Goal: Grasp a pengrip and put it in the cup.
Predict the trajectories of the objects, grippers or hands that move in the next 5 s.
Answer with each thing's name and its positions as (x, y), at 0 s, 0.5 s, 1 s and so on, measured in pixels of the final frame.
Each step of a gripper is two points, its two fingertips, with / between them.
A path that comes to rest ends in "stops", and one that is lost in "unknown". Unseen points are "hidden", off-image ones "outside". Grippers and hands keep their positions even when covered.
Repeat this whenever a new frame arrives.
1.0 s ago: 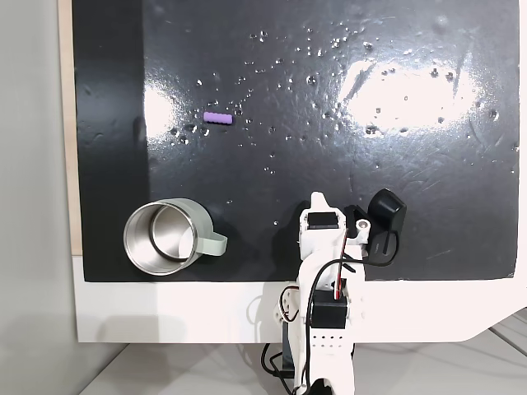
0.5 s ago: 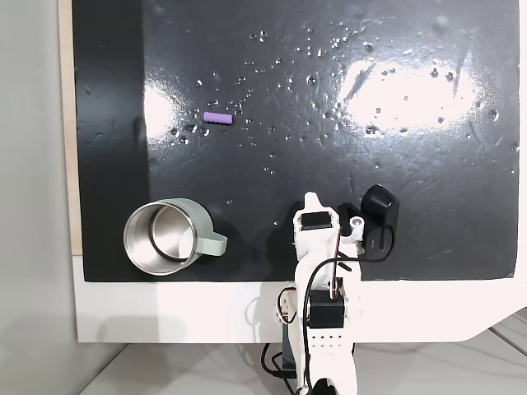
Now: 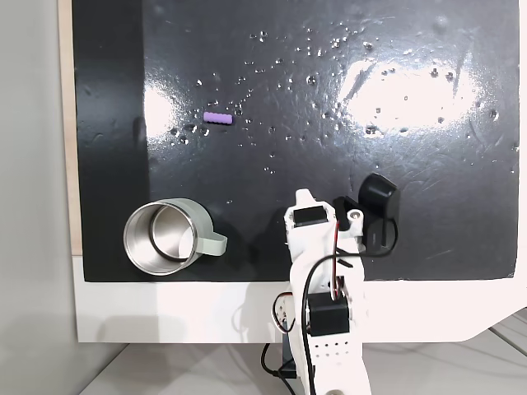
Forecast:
gripper: (306, 191)/(306, 191) (274, 158)/(274, 140) (243, 135)/(249, 103) (243, 113)/(254, 78) (223, 117)/(230, 83) (215, 123)/(220, 97) (221, 122)/(222, 117) (238, 124)/(238, 123) (273, 120)/(274, 119) (198, 167)/(198, 167) (162, 207)/(162, 206)

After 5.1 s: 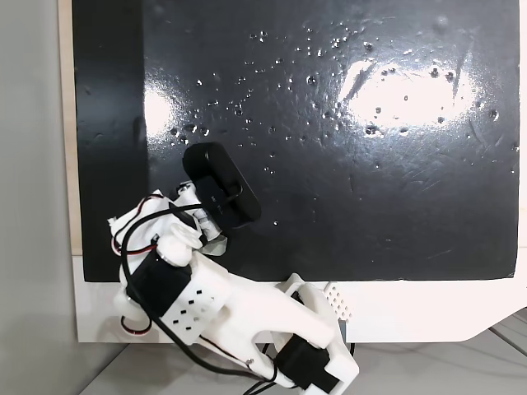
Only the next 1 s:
gripper: (160, 213)/(160, 213) (157, 238)/(153, 234) (165, 242)/(139, 214)

